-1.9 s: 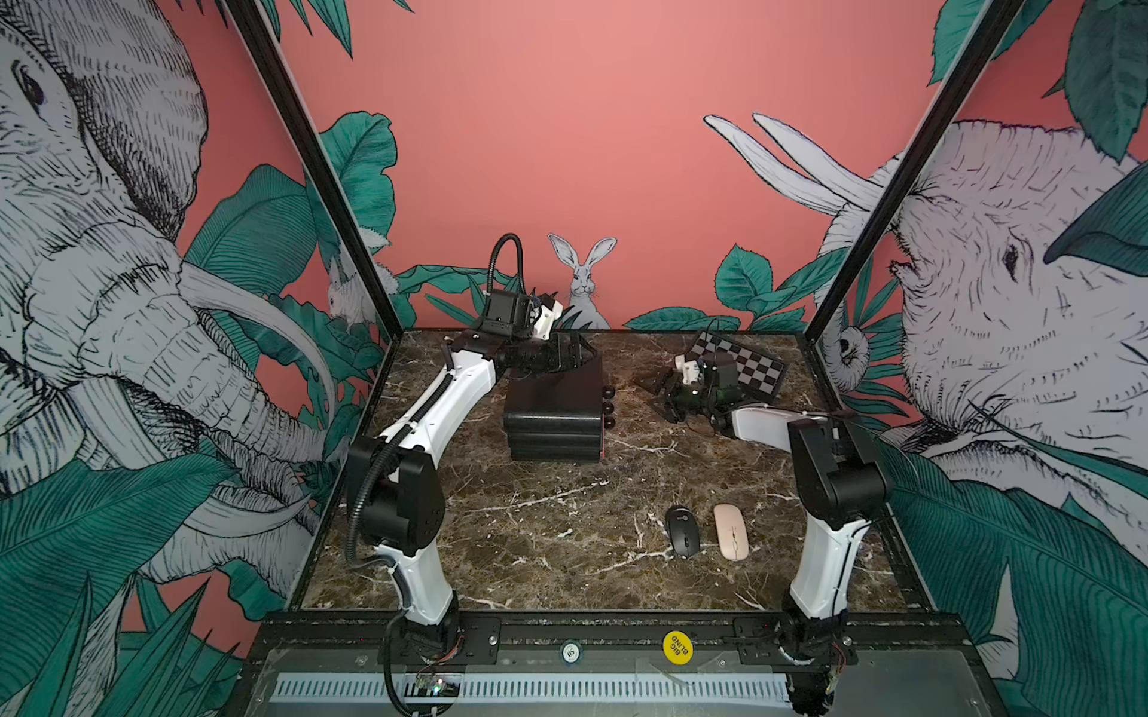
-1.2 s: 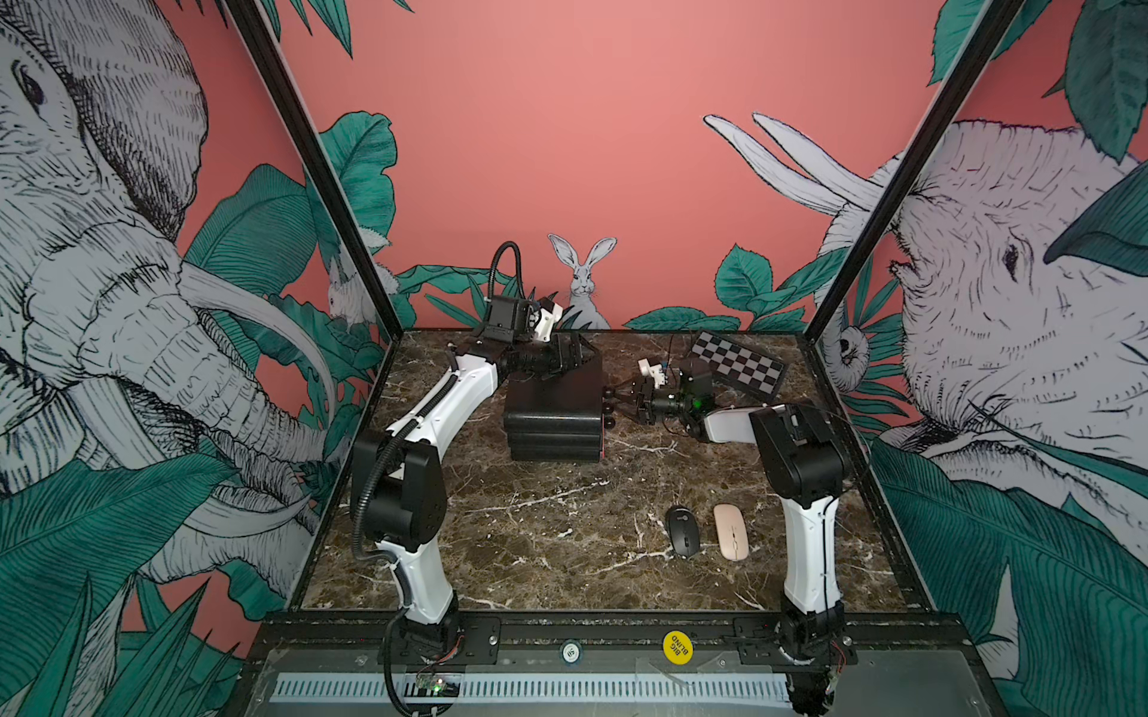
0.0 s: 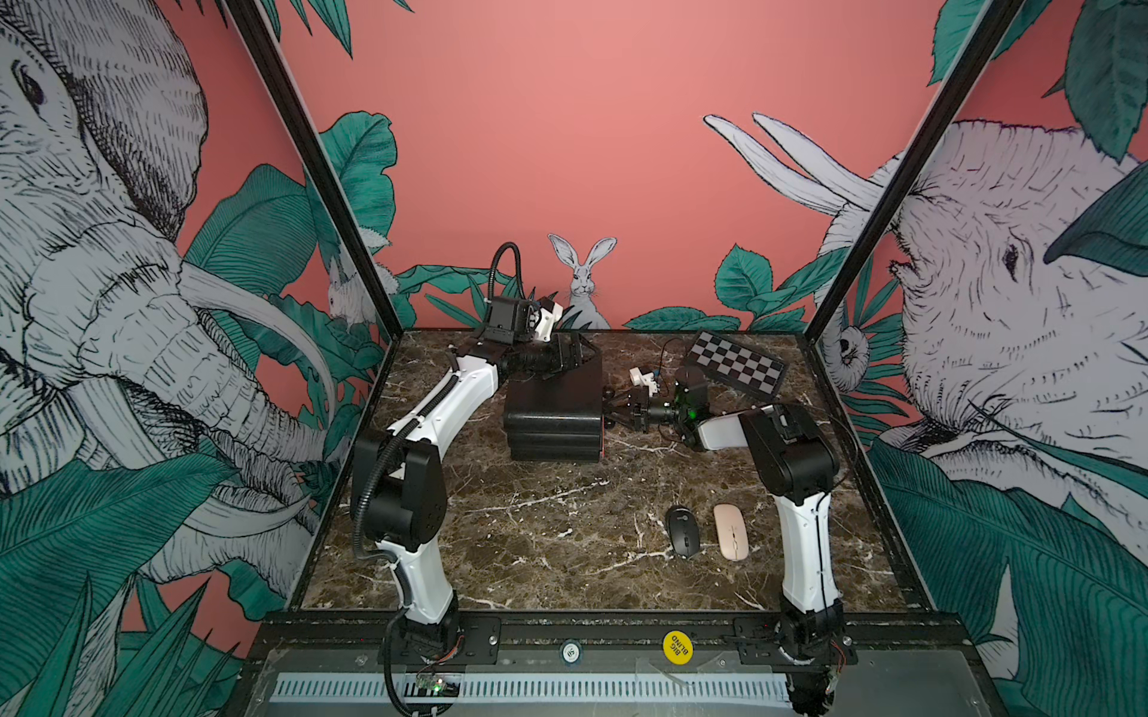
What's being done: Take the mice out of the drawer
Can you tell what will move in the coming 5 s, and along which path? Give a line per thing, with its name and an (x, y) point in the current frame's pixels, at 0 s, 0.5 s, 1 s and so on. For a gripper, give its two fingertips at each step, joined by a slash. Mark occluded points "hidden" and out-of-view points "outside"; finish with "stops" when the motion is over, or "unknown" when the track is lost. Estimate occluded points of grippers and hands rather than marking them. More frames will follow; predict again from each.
pink drawer with black knob: (565, 410) (589, 409) (604, 409) (618, 410) (632, 413) (634, 413) (627, 410) stops
black computer mouse: hidden hidden hidden (605, 419) (617, 422) (642, 428) (636, 425) stops
black computer mouse: hidden hidden hidden (603, 394) (614, 397) (637, 403) (631, 400) stops
right gripper: (606, 414)/(608, 407) (629, 413)/(630, 407) (644, 415)/(645, 410) (657, 419)/(658, 413) (672, 424)/(672, 418) (673, 424)/(673, 418) (666, 419)/(666, 410) (663, 408)/(660, 392) (660, 368)/(655, 360) (637, 399)/(634, 384) (631, 429)/(629, 405)

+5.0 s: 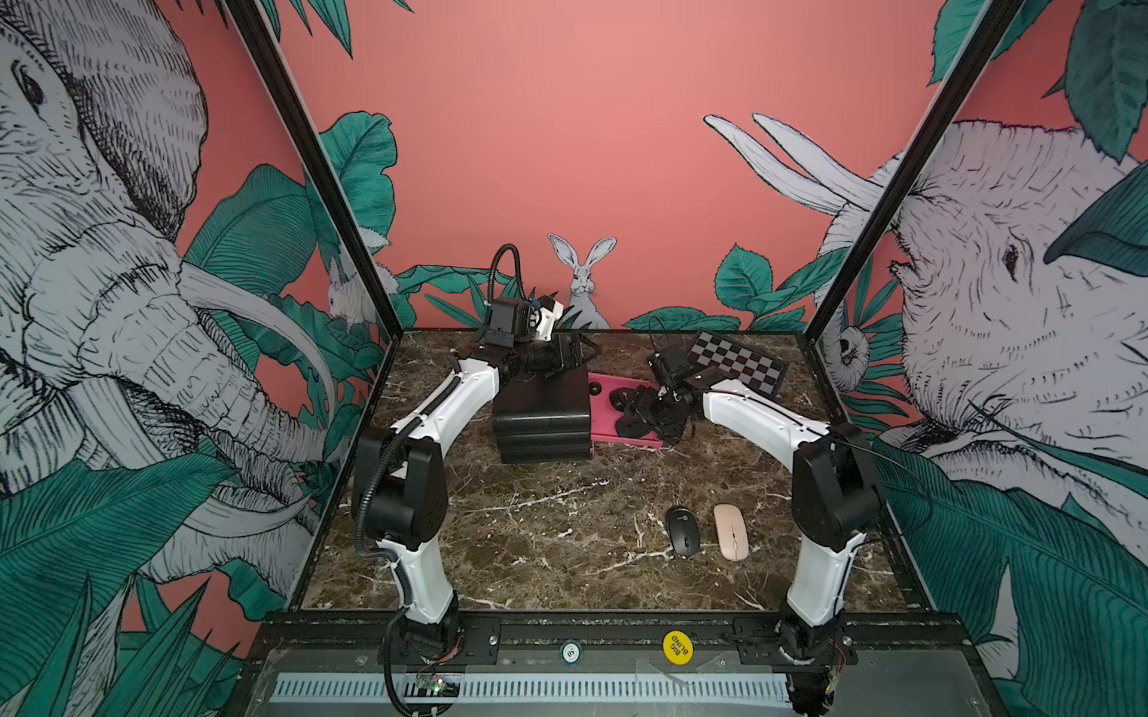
black computer mouse: (633, 425) (633, 425) (633, 425) (635, 425) (641, 422) (662, 416) (710, 475) (722, 485) stops
right gripper: (631, 428)/(630, 405) (628, 432)/(628, 409) (628, 433)/(628, 412) (630, 434)/(630, 414) (635, 431)/(635, 412) (659, 425)/(651, 406) (721, 481)/(696, 471) (735, 487)/(708, 482) (733, 484)/(702, 478) (716, 460)/(682, 449) (663, 418)/(642, 401)

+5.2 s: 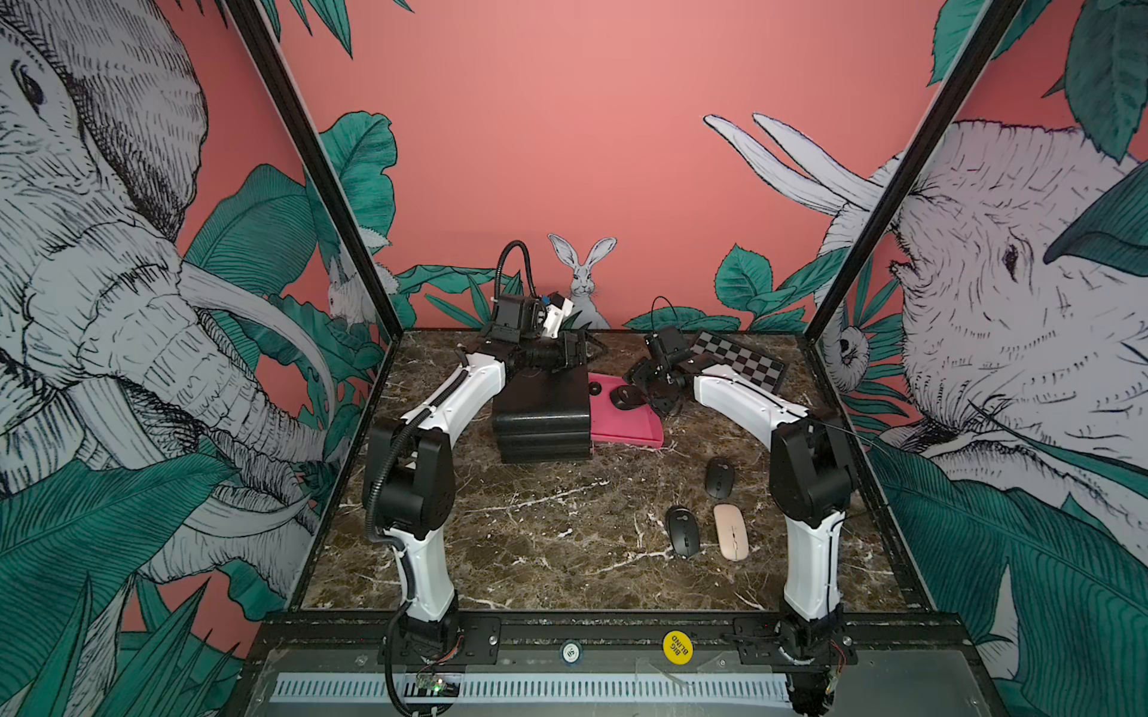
black computer mouse: (628, 398) (628, 398) (627, 399) (627, 399) (634, 399) (674, 414) (687, 457) (685, 468) stops
left gripper: (605, 353)/(601, 344) (605, 353)/(601, 344) (605, 353)/(601, 344) (605, 353)/(601, 344) (605, 353)/(601, 344) (605, 353)/(601, 344) (604, 353)/(600, 344) (603, 353)/(599, 344) (593, 352)/(589, 343) (550, 351)/(546, 341) (520, 373)/(518, 361)
right gripper: (642, 402)/(626, 382) (637, 407)/(621, 383) (636, 407)/(619, 386) (635, 407)/(617, 389) (643, 407)/(623, 391) (685, 421)/(661, 409) (700, 463)/(673, 456) (701, 473)/(669, 466) (705, 452)/(671, 438) (700, 419)/(680, 396) (690, 423)/(677, 398)

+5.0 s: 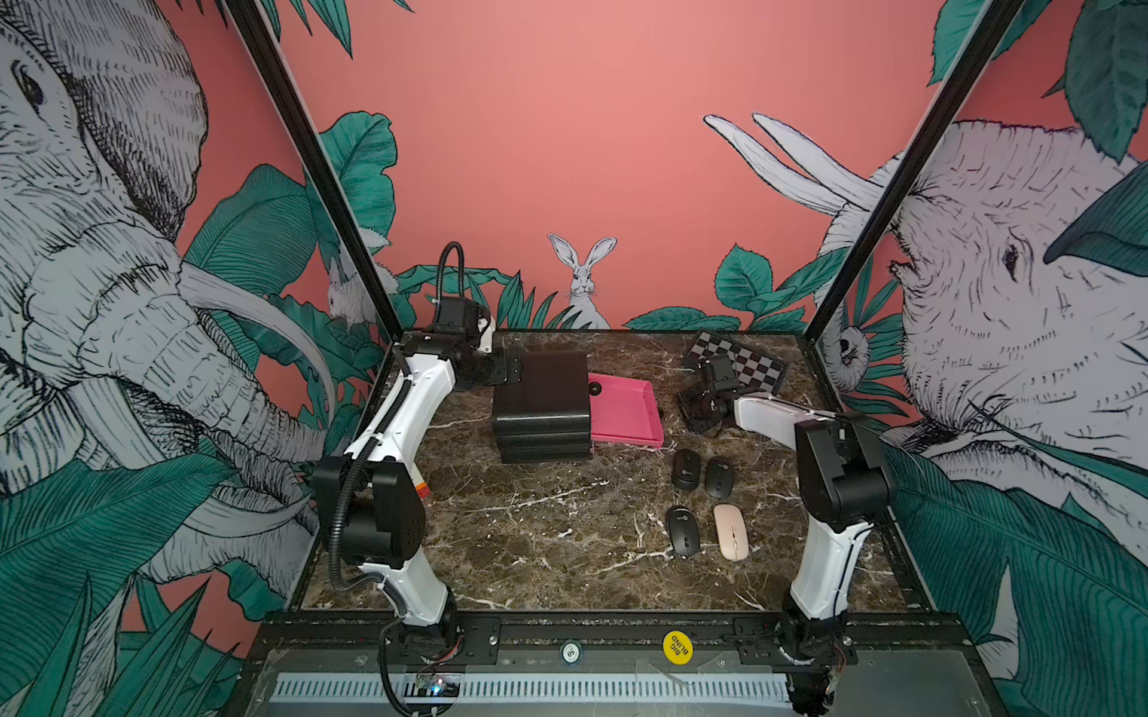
pink drawer with black knob: (624, 410) (624, 410) (624, 410) (620, 410) (602, 408) (584, 407) (572, 408) (561, 408) stops
left gripper: (518, 375)/(517, 362) (533, 382)/(531, 369) (533, 382)/(531, 369) (533, 382)/(531, 369) (533, 382)/(531, 369) (533, 382)/(531, 369) (535, 381)/(533, 368) (537, 380)/(536, 368) (534, 364)/(531, 351) (530, 348)/(526, 335) (548, 346)/(544, 335)
right gripper: (689, 423)/(676, 398) (682, 425)/(671, 400) (673, 426)/(664, 401) (662, 426)/(655, 401) (644, 421)/(638, 396) (632, 417)/(626, 391) (643, 413)/(635, 386) (654, 409)/(644, 380) (651, 406)/(639, 383) stops

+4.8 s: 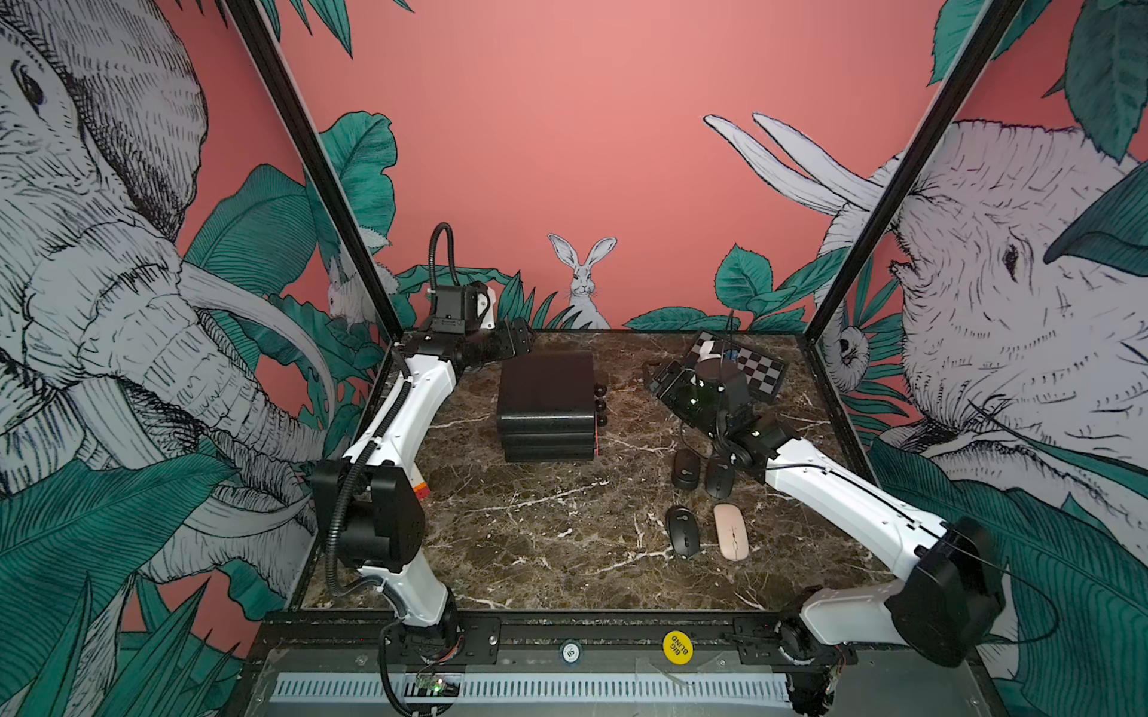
pink drawer with black knob: (558, 423) (558, 423) (558, 423) (558, 423) (558, 423) (563, 423) (578, 423) (613, 423) (622, 422) stops
left gripper: (533, 342)/(529, 330) (565, 351)/(561, 340) (597, 360)/(593, 351) stops
right gripper: (653, 391)/(646, 373) (639, 410)/(630, 385) (625, 429)/(615, 397) (610, 430)/(603, 405) (604, 429)/(602, 412) (605, 427)/(605, 417) (616, 427)/(616, 419) (651, 427)/(651, 419) (661, 424)/(658, 411) (673, 410)/(664, 392) (659, 415)/(648, 394)

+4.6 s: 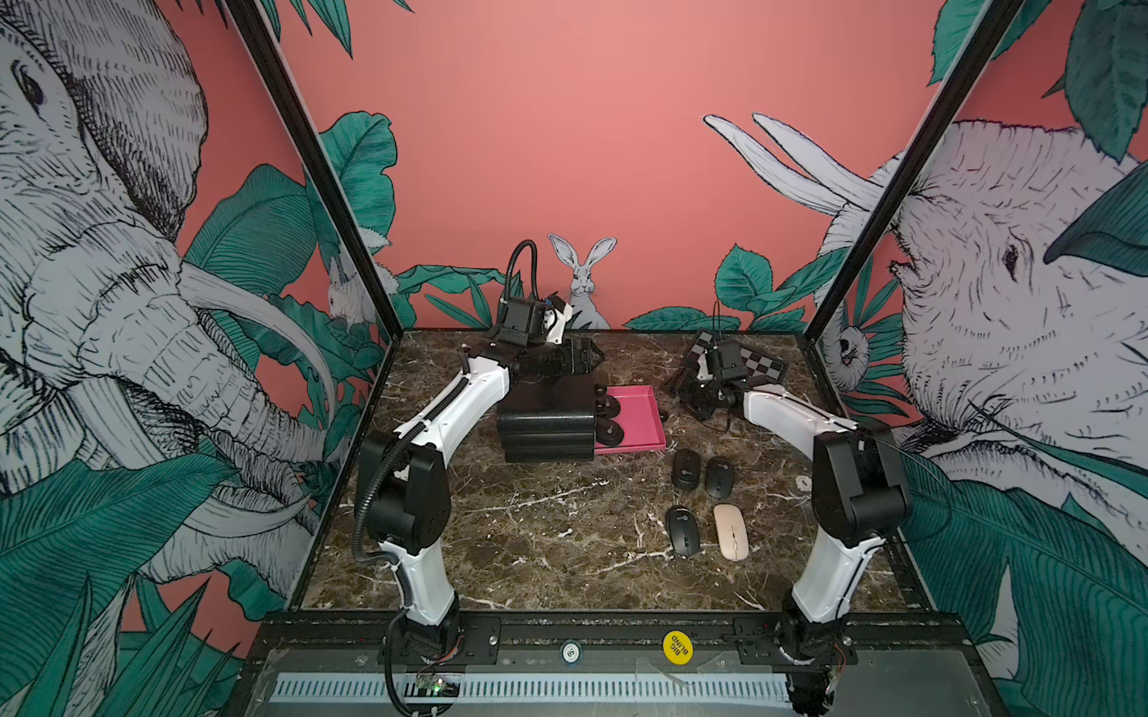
right gripper: (676, 405)/(665, 385) (653, 419)/(642, 398) (629, 432)/(618, 410) (610, 443)/(599, 419) (612, 445)/(600, 419) (613, 445)/(601, 419) (609, 441)/(600, 417) stops

